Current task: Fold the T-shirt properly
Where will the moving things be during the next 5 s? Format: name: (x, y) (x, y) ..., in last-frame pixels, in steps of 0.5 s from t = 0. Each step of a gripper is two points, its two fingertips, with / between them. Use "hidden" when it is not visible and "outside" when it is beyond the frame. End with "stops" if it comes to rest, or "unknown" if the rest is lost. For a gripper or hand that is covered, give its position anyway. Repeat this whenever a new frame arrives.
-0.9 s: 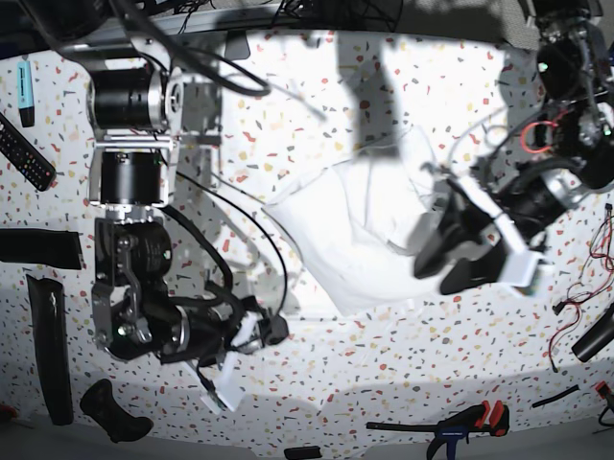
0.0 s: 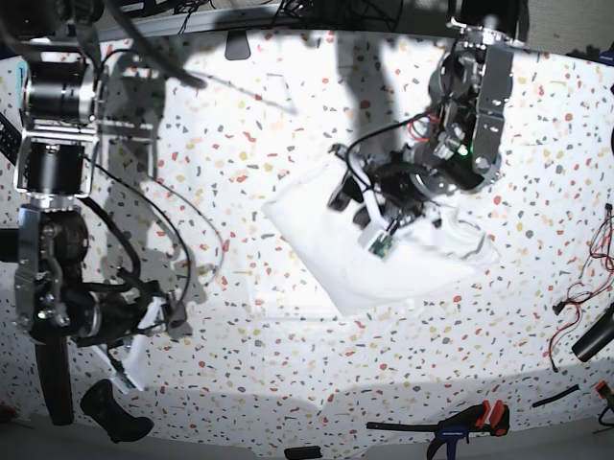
white T-shirt: (378, 230) (378, 230) (378, 230) (379, 231) (382, 239) (378, 231) (371, 221) stops
robot's left gripper: (348, 211)/(328, 197) (370, 203)/(351, 188) (367, 203)/(347, 185) (377, 159)/(358, 142) (436, 186)/(417, 173) (445, 228)/(426, 215) (443, 228)/(423, 215) (443, 260)/(423, 247) (489, 258)/(468, 252) (534, 142)/(511, 133) (544, 23)/(521, 13)
robot's right gripper: (194, 338)/(174, 347) (270, 363)/(254, 371) (367, 362)/(347, 372) (413, 286)/(395, 303) (385, 258)/(368, 274) (365, 197)/(349, 215) (379, 168)/(363, 187) (383, 203)/(366, 227) (265, 233)/(243, 253) (205, 99)/(181, 121) outside

